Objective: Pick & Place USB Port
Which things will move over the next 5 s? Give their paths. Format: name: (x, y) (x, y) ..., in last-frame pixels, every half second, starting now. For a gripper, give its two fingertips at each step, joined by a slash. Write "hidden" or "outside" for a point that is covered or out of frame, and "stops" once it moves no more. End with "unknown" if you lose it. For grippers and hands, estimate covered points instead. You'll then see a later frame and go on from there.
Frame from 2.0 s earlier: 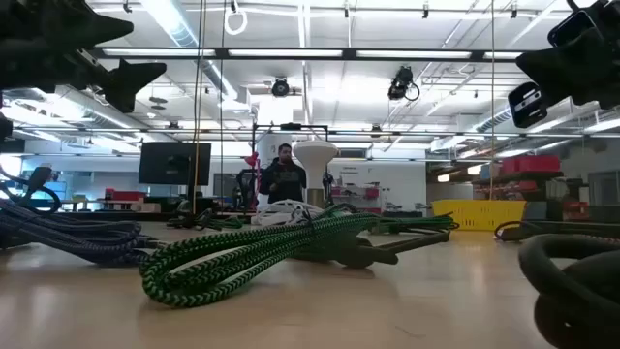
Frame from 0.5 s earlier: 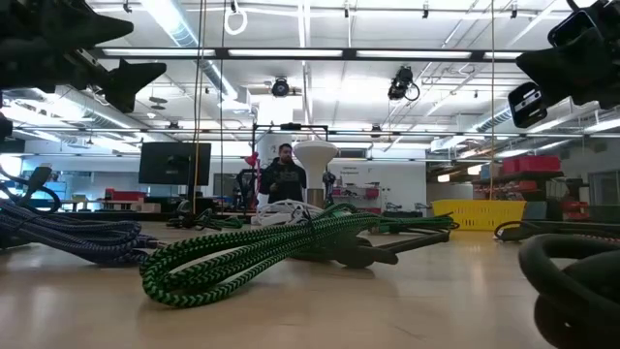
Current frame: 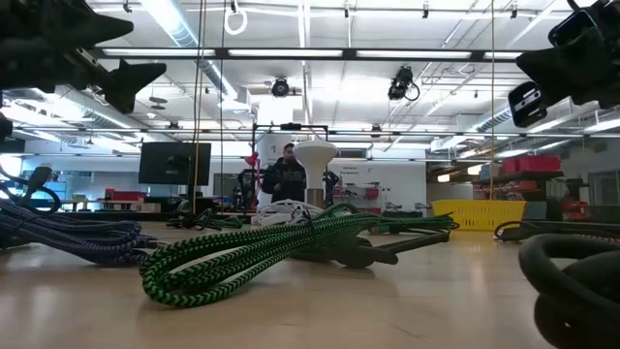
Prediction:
robot's right gripper: (521, 61)/(520, 62) (507, 58)/(505, 59) (502, 11)/(500, 13) (485, 38)/(485, 39) (462, 25)/(462, 25) (422, 119)/(422, 119) (410, 176)/(410, 176) (421, 192)/(419, 192) (423, 194)/(418, 192) (439, 221)/(433, 214) (438, 227)/(434, 218)

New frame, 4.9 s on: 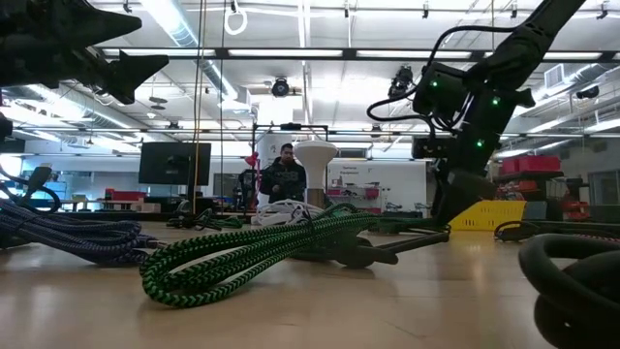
green braided USB cable: (409, 223) (409, 223) (410, 223) (394, 199) (404, 161) (430, 144) (464, 154) (470, 166) (468, 179) (471, 189) hidden
robot's right gripper: (438, 227)/(434, 218) (437, 226)/(434, 220) (438, 224)/(437, 224) (423, 195)/(423, 195) (415, 144)/(415, 144) (448, 134)/(448, 134) (491, 154)/(491, 154) (494, 167)/(494, 167) (488, 178)/(488, 178) (490, 189)/(490, 189) (483, 189)/(485, 186)

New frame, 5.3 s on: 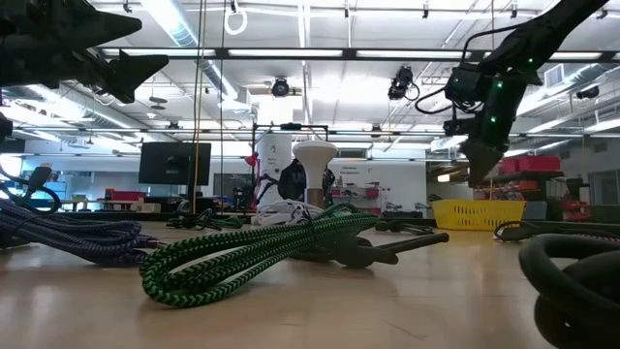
black bundled cable: (399, 228) (399, 228) (399, 228) (399, 228) (399, 227) (394, 214) (372, 168) (343, 90) (337, 3) hidden hidden
robot's left gripper: (167, 59)/(140, 27) (167, 59)/(140, 27) (167, 59)/(140, 27) (167, 59)/(141, 28) (167, 58)/(141, 26) (164, 36)/(137, 1) (162, 29)/outside (183, 39)/outside outside outside outside
robot's right gripper: (471, 189)/(474, 186) (443, 183)/(446, 182) (412, 192)/(417, 193) (407, 230)/(414, 227) (411, 236)/(411, 236) (403, 219)/(403, 219) (396, 188)/(396, 188) (341, 86)/(341, 86) outside outside outside

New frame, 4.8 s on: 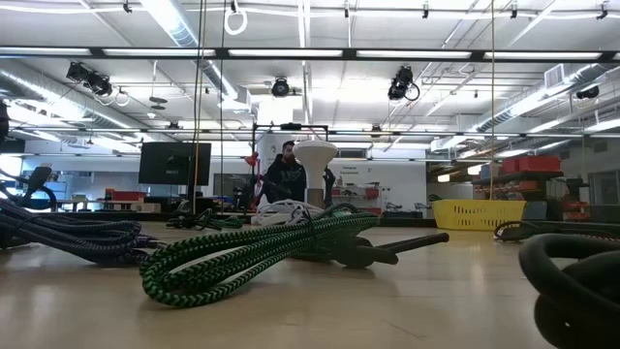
robot's left gripper: outside outside outside (239, 6)/(239, 3) outside outside outside outside outside outside outside
robot's right gripper: outside outside outside (388, 46)/(387, 47) (378, 82)/(380, 82) (382, 108)/(384, 108) (383, 118)/(386, 118) (376, 113)/(379, 114) (379, 116)/(382, 117) (379, 117)/(382, 117) (383, 120)/(386, 121)

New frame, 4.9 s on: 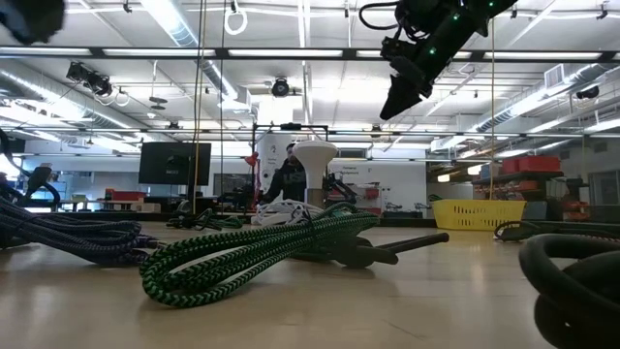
green braided USB cable: (214, 222) (214, 222) (214, 222) (214, 222) (214, 222) (223, 219) (235, 183) (255, 77) (284, 35) (315, 20) (335, 22)
robot's left gripper: outside (130, 127)/(124, 130) (220, 138)/(218, 143) (232, 179)/(227, 185) (231, 215)/(225, 221) (230, 222)/(230, 223) (239, 191)/(239, 191) (273, 52)/(273, 52) outside outside outside
robot's right gripper: (381, 118)/(384, 120) (380, 119)/(379, 124) (378, 89)/(371, 99) (386, 61)/(375, 74) (384, 55)/(373, 69) (377, 62)/(367, 74) (366, 79)/(360, 88) (353, 95)/(351, 101) (353, 64)/(352, 70) (356, 15)/(354, 24) (351, 12)/(349, 21)

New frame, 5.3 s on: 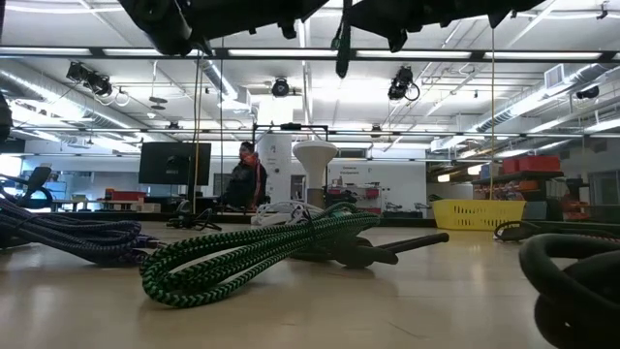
green braided USB cable: (345, 25) (350, 29) (361, 40) (412, 71) (433, 112) (455, 152) (465, 175) (466, 182) (467, 193) (466, 208) (466, 208)
robot's left gripper: outside outside outside (334, 31)/(335, 25) (330, 38)/(326, 28) (325, 21)/(318, 8) (313, 26)/(303, 11) (312, 29)/(302, 15) (311, 30)/(301, 16) (313, 34)/(303, 21) (294, 98)/(290, 94)
robot's right gripper: (351, 11)/(349, 21) (349, 9)/(348, 11) (358, 25)/(358, 25) (423, 71)/(423, 71) (443, 113)/(444, 113) (453, 155)/(453, 155) (460, 179)/(460, 179) (463, 183)/(463, 182) (463, 183)/(465, 179) (439, 174)/(442, 172) (408, 136)/(407, 141)

